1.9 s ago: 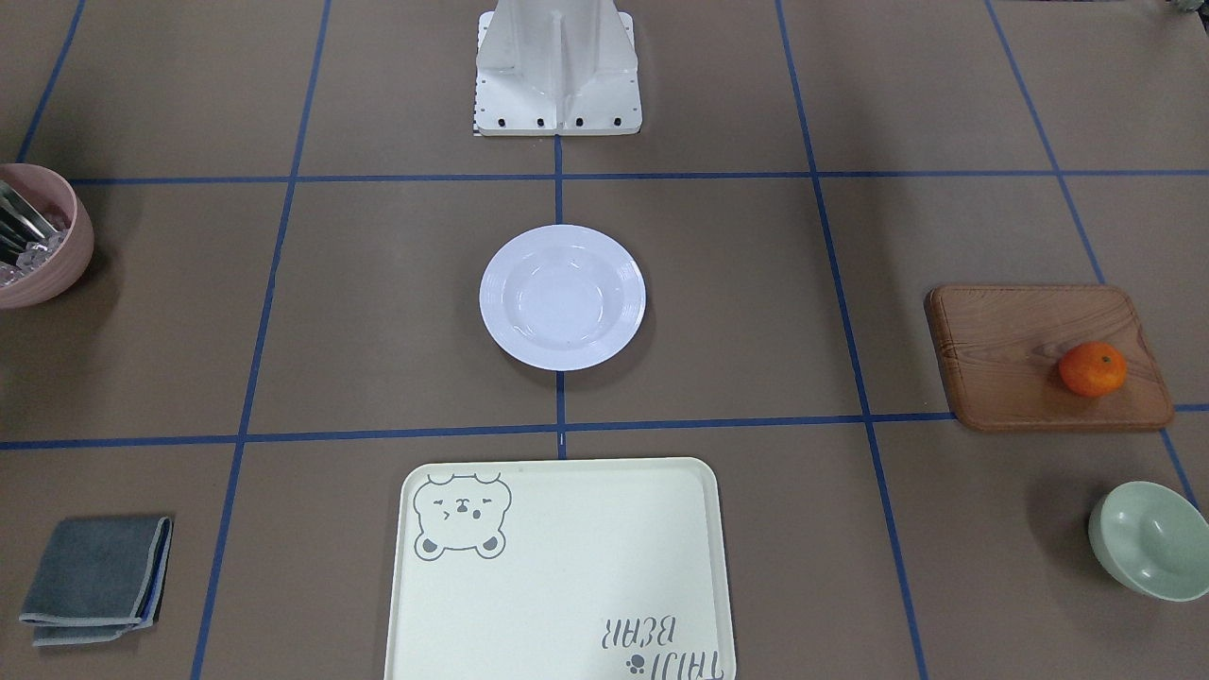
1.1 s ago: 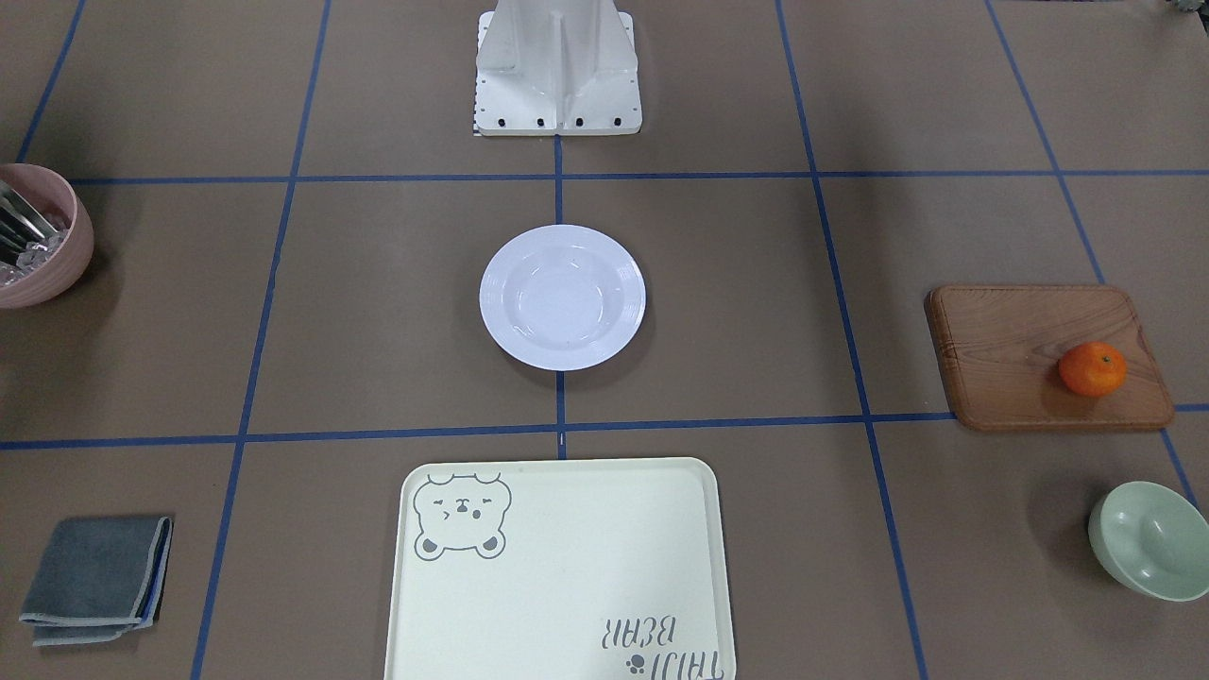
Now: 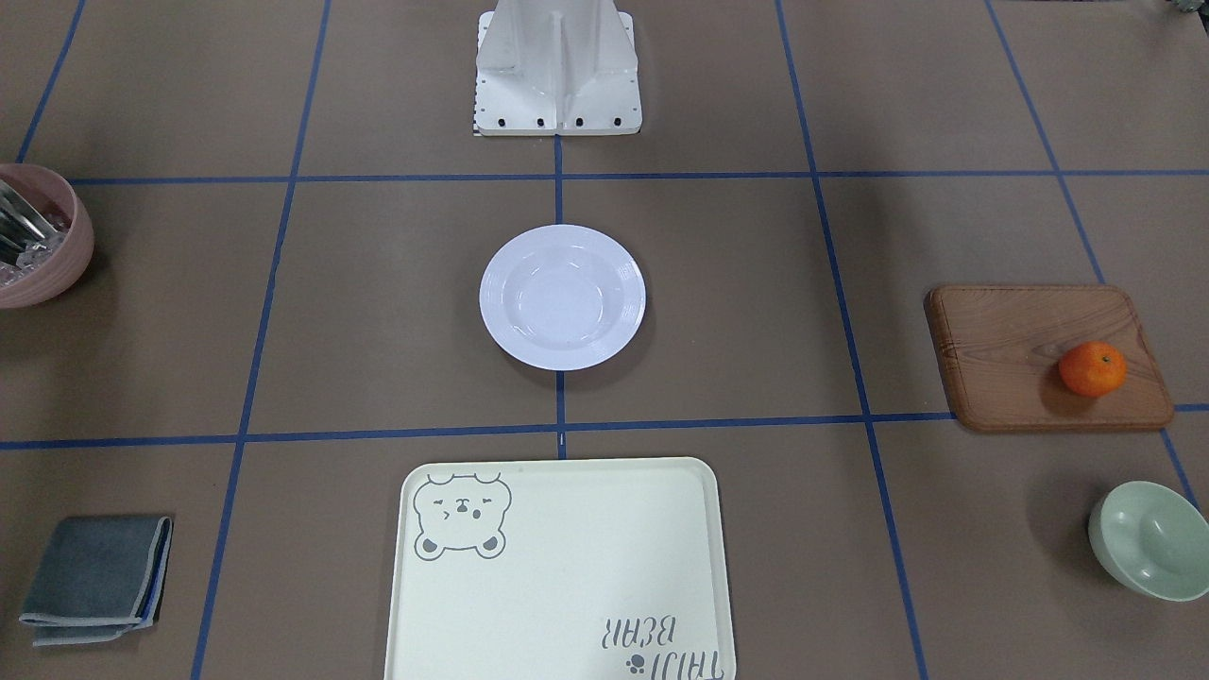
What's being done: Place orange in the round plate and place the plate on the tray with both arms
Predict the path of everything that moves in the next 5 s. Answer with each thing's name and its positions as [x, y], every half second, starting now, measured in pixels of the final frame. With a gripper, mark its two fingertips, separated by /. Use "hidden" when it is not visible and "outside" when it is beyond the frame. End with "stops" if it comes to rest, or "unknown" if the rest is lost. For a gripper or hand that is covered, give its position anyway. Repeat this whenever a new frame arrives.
orange: [1092, 368] [1092, 368] [1092, 368] [1092, 368] [1092, 368] [1092, 368] [1085, 367] [1070, 363] [915, 340] [733, 314] [605, 295]
robot's left gripper: outside outside outside/[1188, 318] [1175, 365]/[1103, 349] [1152, 371]/[1082, 358] [1136, 373]/[1068, 360] [1121, 374]/[1061, 361] [1097, 373]/[1045, 358] [1015, 374]/[962, 359] [778, 341]/[722, 338] [609, 289]/[558, 292]
robot's right gripper: outside outside [121, 342]/[28, 346] [242, 322]/[161, 326] [246, 314]/[170, 318] [247, 314]/[170, 318] [247, 314]/[171, 318] [249, 314]/[173, 318] [264, 310]/[188, 317] [280, 306]/[206, 315] [296, 302]/[224, 309]

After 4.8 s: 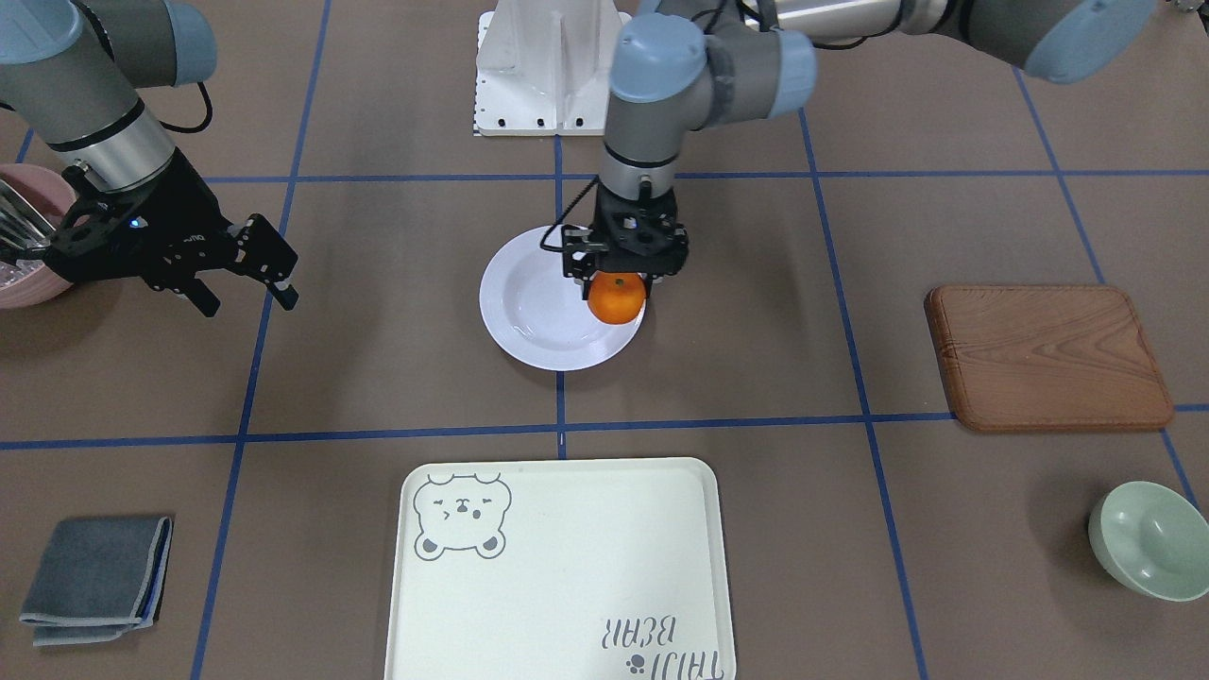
orange: [616, 297] [585, 292] [555, 287] stops
robot's left gripper: [644, 298]/[591, 299] [588, 283]/[539, 287] [586, 283]/[530, 285] [630, 277]/[560, 269] [854, 316]/[776, 297] [1164, 341]/[1070, 314] outside outside outside outside outside
robot's right gripper: [292, 303]/[219, 311] [302, 299]/[230, 307] [307, 297]/[236, 305] [324, 293]/[255, 301] [404, 280]/[351, 284] [480, 249]/[442, 251] [491, 231]/[456, 235] [489, 213]/[459, 221] [521, 224]/[489, 231] [521, 238]/[490, 243] [525, 253]/[501, 255]

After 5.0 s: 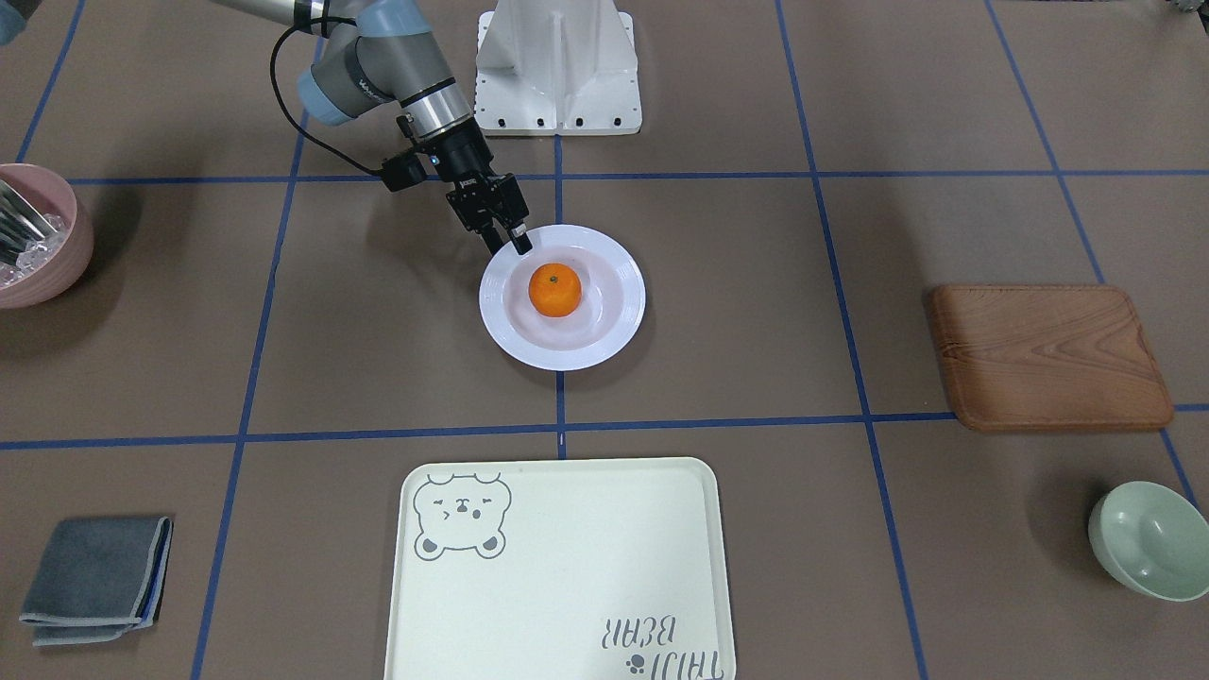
orange: [553, 289] [556, 290] [559, 292] [565, 294] [569, 332] [571, 421] [573, 510] [573, 580] [569, 619] [568, 614] [567, 609]
white round plate: [561, 297] [563, 298] [566, 299] [567, 300] [568, 333] [566, 410] [564, 487] [562, 549] [561, 586] stops
robot's right gripper: [525, 252]/[500, 255] [528, 258]/[507, 260] [523, 266]/[517, 266] [524, 263]/[519, 264] [526, 256]/[525, 256] [523, 293]/[522, 293] [536, 391]/[536, 391] [551, 479]/[551, 478] [551, 510]/[550, 508] [578, 489]/[568, 477] [596, 392]/[553, 382]

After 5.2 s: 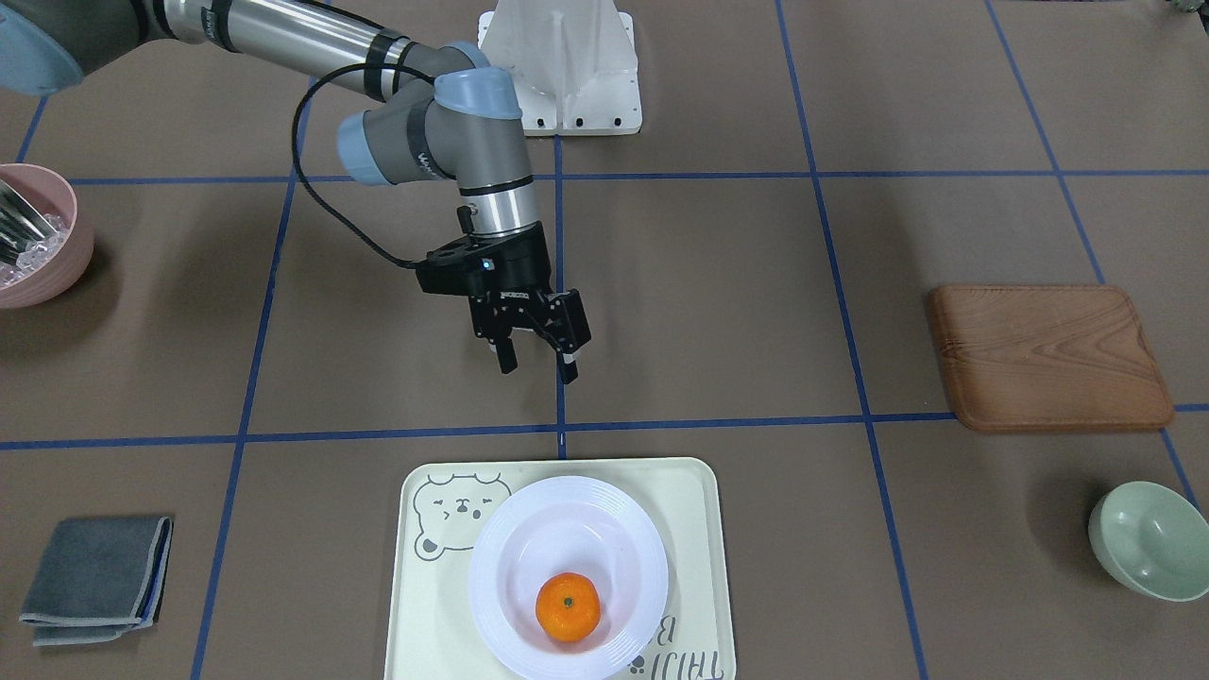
robot's right gripper: [570, 379]/[514, 371] [399, 395]/[328, 391] [101, 402]/[8, 418] outside outside outside outside outside outside stops

